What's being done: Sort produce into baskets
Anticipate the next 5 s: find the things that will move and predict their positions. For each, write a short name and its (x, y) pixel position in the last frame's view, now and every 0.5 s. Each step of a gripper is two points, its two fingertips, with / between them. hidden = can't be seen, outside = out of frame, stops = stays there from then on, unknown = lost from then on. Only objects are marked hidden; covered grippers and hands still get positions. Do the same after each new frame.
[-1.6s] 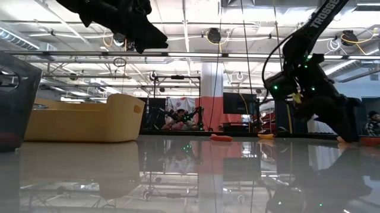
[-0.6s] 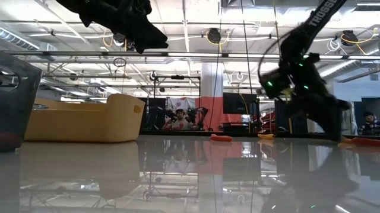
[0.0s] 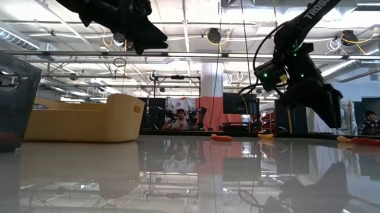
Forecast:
long red chili pepper: (365, 141) (365, 141) (365, 142) (366, 142) (344, 134) (240, 96) (136, 59) (42, 28) (2, 22) hidden hidden
robot's left gripper: (167, 46)/(166, 39) (168, 45)/(167, 38) (168, 45)/(167, 38) (168, 45)/(167, 37) (168, 45)/(167, 37) (152, 43)/(150, 34) (128, 56)/(124, 48) (125, 59)/(119, 51) (123, 60)/(118, 52) (123, 60)/(118, 52) (127, 62)/(123, 56)
robot's right gripper: (336, 127)/(342, 128) (345, 127)/(348, 128) (369, 140)/(372, 138) (370, 149)/(371, 147) (354, 144)/(354, 144) (262, 107)/(262, 108) (138, 4)/(138, 4) (27, 17)/(27, 17) outside outside/(21, 19) (130, 13)/(126, 26)

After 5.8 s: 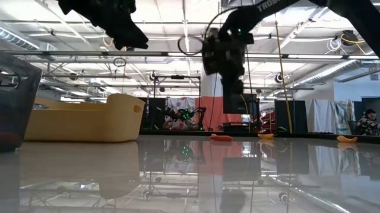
red chili pepper: (221, 138) (221, 138) (221, 138) (219, 138) (198, 117) (155, 80) (131, 56) hidden hidden hidden hidden
robot's left gripper: (147, 47)/(147, 41) (147, 48)/(148, 41) (147, 50)/(148, 43) (147, 50)/(148, 43) (145, 52)/(146, 46) (140, 58)/(139, 52) (132, 61)/(129, 54) (131, 60)/(128, 53) (131, 60)/(128, 52) (128, 60)/(125, 52) (127, 59)/(123, 51)
robot's right gripper: (225, 95)/(225, 97) (216, 119)/(222, 124) (210, 136)/(218, 138) (213, 143)/(218, 144) (195, 126)/(196, 127) (159, 96)/(159, 97) (101, 36)/(101, 37) outside outside/(12, 17) outside/(27, 16) (172, 74)/(176, 80)

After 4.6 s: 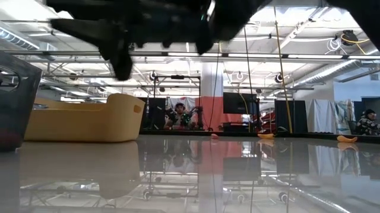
red chili pepper: (214, 137) (214, 137) (214, 137) (214, 137) (212, 134) (179, 111) (122, 88) (70, 57) (34, 22) hidden hidden
robot's left gripper: (127, 60)/(124, 51) (130, 58)/(127, 50) (142, 53)/(142, 46) (143, 54)/(145, 48) (143, 54)/(144, 48) (132, 63)/(132, 59) (124, 70)/(121, 67) (124, 72)/(121, 70) (124, 74)/(121, 71) (125, 73)/(124, 69) (125, 73)/(124, 69)
robot's right gripper: outside/(45, 19) (190, 87)/(195, 90) (208, 121)/(217, 122) (207, 140)/(217, 140) (210, 143)/(210, 143) (183, 115)/(183, 115) (120, 81)/(121, 82) (59, 55)/(59, 56) outside outside outside

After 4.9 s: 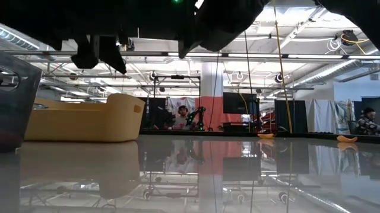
orange fruit slice: (347, 139) (347, 139) (347, 139) (347, 139) (347, 139) (331, 135) (314, 131) (297, 127) (191, 50) (66, 15) hidden
robot's left gripper: (125, 73)/(124, 69) (123, 74)/(122, 70) (129, 70)/(128, 67) (133, 68)/(131, 65) (128, 87)/(126, 85) (144, 73)/(144, 70) (150, 66)/(151, 62) (149, 68)/(150, 63) (142, 76)/(142, 72) (140, 78)/(138, 75) (139, 78)/(137, 76)
robot's right gripper: outside outside (156, 54)/(159, 59) (250, 86)/(254, 87) (306, 108)/(316, 106) (344, 137)/(353, 135) (343, 144)/(347, 143) (300, 130)/(300, 130) (185, 57)/(185, 58) (91, 19)/(91, 21) (2, 7)/(3, 10)

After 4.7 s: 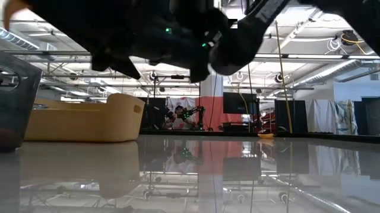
orange fruit slice: (266, 136) (266, 136) (266, 136) (266, 136) (266, 136) (266, 136) (266, 136) (261, 133) (235, 117) (209, 100) (150, 72)
robot's left gripper: (140, 78)/(138, 75) (137, 80)/(136, 77) (135, 82)/(133, 79) (129, 86)/(127, 84) (124, 91)/(124, 90) (136, 79)/(142, 76) (136, 78)/(143, 75) (133, 81)/(140, 78) (130, 85)/(135, 82) (129, 86)/(130, 86) (131, 85)/(129, 86)
robot's right gripper: outside/(28, 2) outside outside/(2, 20) (60, 9)/(53, 18) (166, 45)/(159, 49) (228, 108)/(227, 109) (247, 124)/(252, 126) (258, 143)/(266, 144) (257, 141)/(257, 141) (213, 109)/(213, 109) (125, 31)/(125, 31)

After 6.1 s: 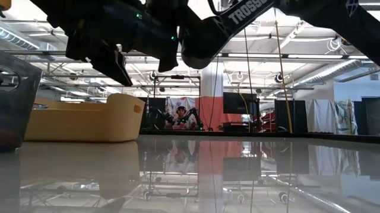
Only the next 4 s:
robot's left gripper: (132, 85)/(128, 85) (131, 85)/(128, 85) (131, 85)/(128, 85) (132, 85)/(131, 84) (145, 73)/(147, 70) (157, 50)/(158, 44) (134, 38)/(132, 27) (102, 31)/(101, 25) (102, 58)/(102, 57)
robot's right gripper: outside outside outside outside (189, 40)/(189, 40) (246, 60)/(246, 60) (263, 85)/(263, 85) (273, 89)/(273, 89) (290, 104)/(290, 104)

